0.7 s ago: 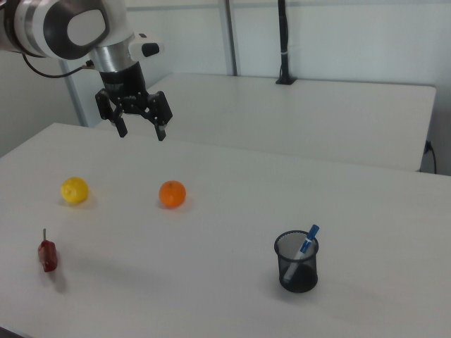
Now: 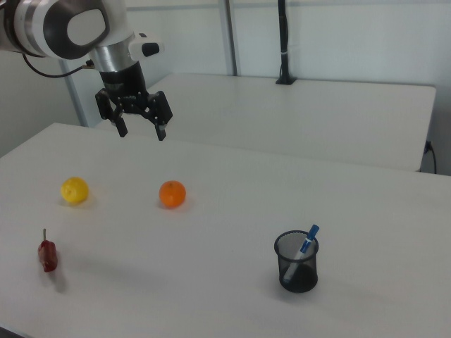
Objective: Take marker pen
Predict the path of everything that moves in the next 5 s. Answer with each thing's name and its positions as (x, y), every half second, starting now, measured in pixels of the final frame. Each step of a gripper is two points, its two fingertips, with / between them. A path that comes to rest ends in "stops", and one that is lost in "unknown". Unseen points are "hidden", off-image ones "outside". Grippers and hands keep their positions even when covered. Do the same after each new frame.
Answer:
black mesh pen holder: (297, 261) (297, 261) (297, 261) (297, 261) (297, 261) (297, 261) (297, 261) (297, 262) (298, 263) (301, 266) (304, 268)
gripper: (162, 139)/(127, 136) (163, 139)/(128, 136) (177, 145)/(142, 140) (220, 148)/(186, 143) (281, 169)/(248, 159) (313, 195)/(286, 182) (324, 215)/(302, 204) (326, 231)/(307, 222) (323, 234)/(315, 230) (323, 233)/(317, 230) (324, 228)/(318, 225)

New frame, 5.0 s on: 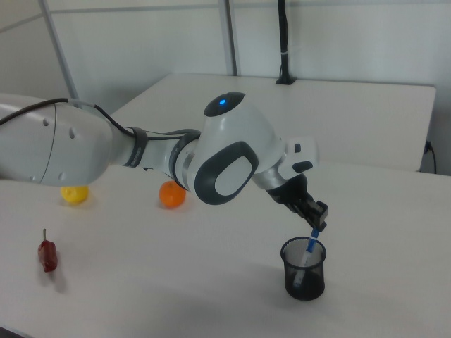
blue and white marker pen: (307, 256) (276, 228) (246, 199) (199, 197) (141, 220) (114, 240) (114, 246) stops
gripper: (324, 228)/(318, 226) (326, 186)/(320, 184) (293, 154)/(287, 151) (213, 168)/(207, 166) (159, 197)/(153, 195) (133, 218)/(127, 217) (130, 227)/(124, 226) (132, 232)/(124, 230) (142, 228)/(118, 223) (141, 200)/(113, 192) (128, 173)/(98, 166)

